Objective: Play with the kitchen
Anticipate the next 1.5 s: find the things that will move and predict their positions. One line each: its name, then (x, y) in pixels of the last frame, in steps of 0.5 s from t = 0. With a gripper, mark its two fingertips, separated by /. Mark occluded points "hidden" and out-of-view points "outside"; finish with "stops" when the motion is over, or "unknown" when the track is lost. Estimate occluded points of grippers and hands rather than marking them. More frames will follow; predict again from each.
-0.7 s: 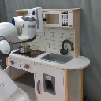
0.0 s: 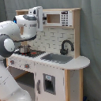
gripper: (46, 19)/(46, 19) (47, 18)/(47, 18) (48, 18)/(48, 18) (48, 16)/(48, 20)

